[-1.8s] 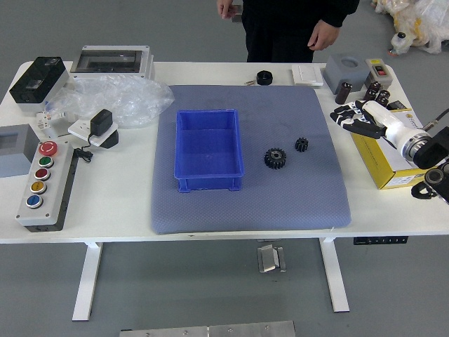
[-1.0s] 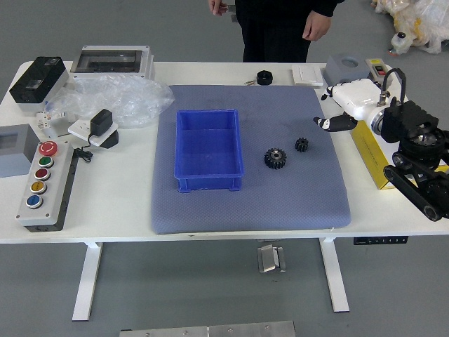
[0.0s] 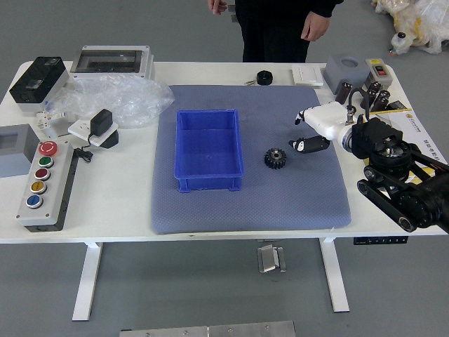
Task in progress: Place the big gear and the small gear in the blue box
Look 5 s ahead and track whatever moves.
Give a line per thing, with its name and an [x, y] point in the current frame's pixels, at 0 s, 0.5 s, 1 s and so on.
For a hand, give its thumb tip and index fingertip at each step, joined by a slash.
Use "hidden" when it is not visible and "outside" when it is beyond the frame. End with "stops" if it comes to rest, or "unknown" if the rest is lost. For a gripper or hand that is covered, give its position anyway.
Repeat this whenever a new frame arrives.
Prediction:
white five-fingered robot hand: [289, 143]/[295, 124] [288, 135]/[295, 116] [287, 139]/[293, 120] [292, 145]/[295, 125] [304, 149]/[298, 128] [308, 149]/[297, 129] [308, 150]/[295, 127] [310, 148]/[298, 121] [309, 151]/[298, 119] [306, 155]/[296, 126] [302, 155]/[296, 133]

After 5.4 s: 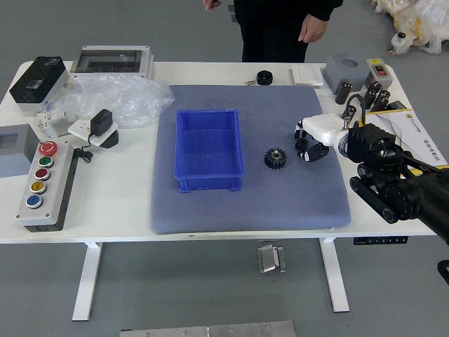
small black gear: [302, 145] [302, 145] [301, 145] [301, 146] [301, 145] [301, 146] [301, 147] [305, 141] [300, 125] [266, 112] [221, 117]
white five-fingered robot hand: [300, 154]/[296, 138] [299, 154]/[296, 138] [300, 153]/[295, 139] [300, 154]/[295, 141] [300, 152]/[296, 140] [300, 151]/[296, 140] [300, 152]/[297, 141] [303, 145]/[300, 134] [298, 130]/[295, 118] [265, 118]/[260, 104] [222, 124]/[214, 109]
human hand on the left: [220, 5]/[210, 10] [220, 4]/[209, 9] [220, 4]/[209, 9] [219, 4]/[208, 8] [218, 4]/[207, 9] [217, 4]/[206, 9] [217, 5]/[206, 10] [219, 9]/[212, 15] [221, 12]/[216, 18] [243, 17]/[239, 23] [262, 16]/[257, 23]
human hand on the right: [299, 39]/[304, 43] [299, 39]/[304, 43] [299, 39]/[304, 43] [298, 39]/[303, 42] [298, 39]/[303, 42] [298, 39]/[303, 42] [297, 39]/[302, 42] [300, 39]/[305, 42] [310, 42]/[315, 45] [337, 52]/[343, 56] [358, 58]/[364, 63]

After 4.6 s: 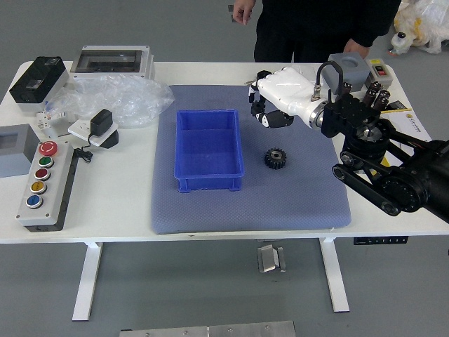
small black gear: [258, 110] [212, 119] [217, 141] [222, 158] stops
white five-fingered robot hand: [257, 116]/[251, 102] [213, 126]/[204, 111] [212, 134]/[206, 109] [220, 141]/[217, 110] [260, 144]/[261, 118] [273, 155]/[273, 132] [276, 163]/[275, 142] [272, 164]/[270, 144] [270, 164]/[268, 143] [269, 167]/[267, 147] [269, 169]/[267, 149]
human hand on the left: [249, 18]/[245, 25] [265, 16]/[260, 22] [263, 22]/[257, 28] [262, 27]/[256, 34] [265, 31]/[259, 39] [265, 29]/[259, 37] [265, 26]/[259, 34] stops
human hand on the right: [344, 54]/[349, 59] [361, 59]/[368, 64] [364, 59]/[370, 64] [365, 60]/[372, 65] [363, 59]/[370, 64] stops

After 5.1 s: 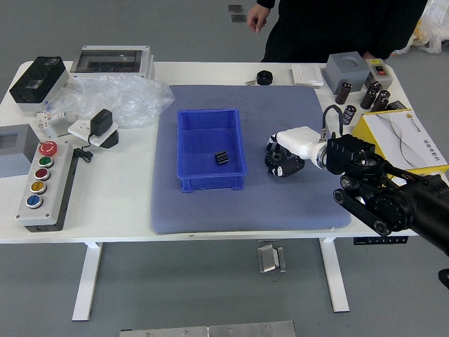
white five-fingered robot hand: [269, 169]/[267, 150] [271, 163]/[267, 150] [272, 161]/[270, 149] [275, 159]/[275, 143] [277, 154]/[279, 133] [278, 161]/[279, 137] [279, 168]/[279, 143] [278, 169]/[277, 144] [277, 171]/[277, 146] [276, 173]/[278, 150] [276, 174]/[278, 152]
human hand on the left: [265, 25]/[257, 32] [265, 25]/[257, 32] [264, 25]/[257, 33] [264, 26]/[257, 34] [264, 28]/[257, 36] [264, 28]/[257, 35] [264, 27]/[258, 35] [265, 25]/[259, 33] [265, 22]/[258, 29] [272, 13]/[264, 21] [273, 20]/[267, 27]

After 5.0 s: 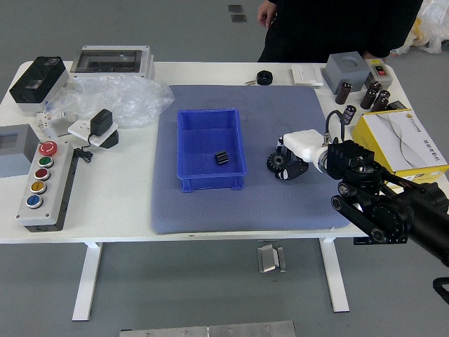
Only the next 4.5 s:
big black gear: [278, 162] [278, 157] [281, 149] [284, 126] [252, 113] [217, 119] [208, 145] stops
white five-fingered robot hand: [276, 174]/[278, 152] [276, 168]/[278, 147] [279, 160]/[282, 139] [282, 137]/[286, 116] [251, 126]/[252, 103] [217, 131]/[217, 107] [208, 131]/[214, 95] [252, 119]/[263, 84] [306, 91]/[316, 69] [353, 74]/[359, 51]
human hand on the left: [273, 20]/[267, 27] [269, 28]/[265, 35] [267, 30]/[264, 37] [262, 31]/[258, 38] [237, 28]/[233, 35] [206, 28]/[201, 36] [201, 34]/[199, 43] [201, 33]/[198, 41] [206, 26]/[203, 31] [222, 60]/[217, 72]
human hand on the right: [362, 58]/[368, 62] [365, 59]/[372, 63] [366, 59]/[372, 64] [360, 57]/[367, 62] [329, 57]/[335, 61] [301, 55]/[307, 58] [299, 48]/[304, 51] [302, 51]/[307, 54] [314, 53]/[321, 54] [302, 50]/[309, 51]

